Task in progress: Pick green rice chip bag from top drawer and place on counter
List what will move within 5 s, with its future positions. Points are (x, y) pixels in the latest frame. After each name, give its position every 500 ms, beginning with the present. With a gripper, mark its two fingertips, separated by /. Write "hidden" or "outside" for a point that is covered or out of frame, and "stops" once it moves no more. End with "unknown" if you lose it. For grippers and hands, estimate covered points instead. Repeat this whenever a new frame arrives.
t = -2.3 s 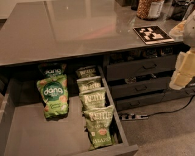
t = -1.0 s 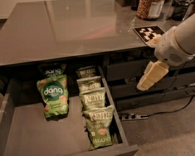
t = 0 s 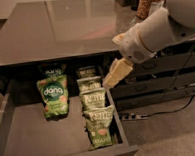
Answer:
robot gripper: (106, 86)/(113, 40) (95, 87)/(103, 40) (84, 94)/(92, 49) (72, 105)/(83, 65) (64, 110)/(77, 73) (55, 110)/(69, 74) (49, 110)/(64, 74) (46, 109)/(63, 76) (46, 109)/(64, 79) (46, 109)/(65, 81) (46, 106)/(65, 80)

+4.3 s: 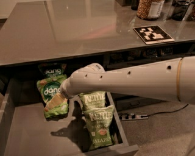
robot gripper: (46, 110)/(65, 81) (46, 107)/(65, 80) (46, 105)/(66, 79) (46, 101)/(66, 79) (45, 98)/(66, 79) (42, 101)/(64, 82) (39, 103)/(63, 84) (37, 104)/(62, 86) (38, 104)/(63, 88) (41, 102)/(63, 90) (45, 102)/(61, 92)

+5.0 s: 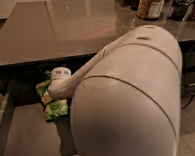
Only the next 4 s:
green Dang rice chip bag: (54, 98) (55, 96) (55, 95) (56, 92) (55, 89) (50, 90) (54, 89) (64, 84) (80, 76)
robot gripper: (45, 102)/(61, 92) (47, 98)/(60, 91) (50, 95)/(59, 90) (52, 91)/(58, 87) (51, 88)/(57, 84) (46, 90)/(52, 86) (49, 89)/(55, 84) (60, 84)/(65, 80) (77, 75)/(82, 71)

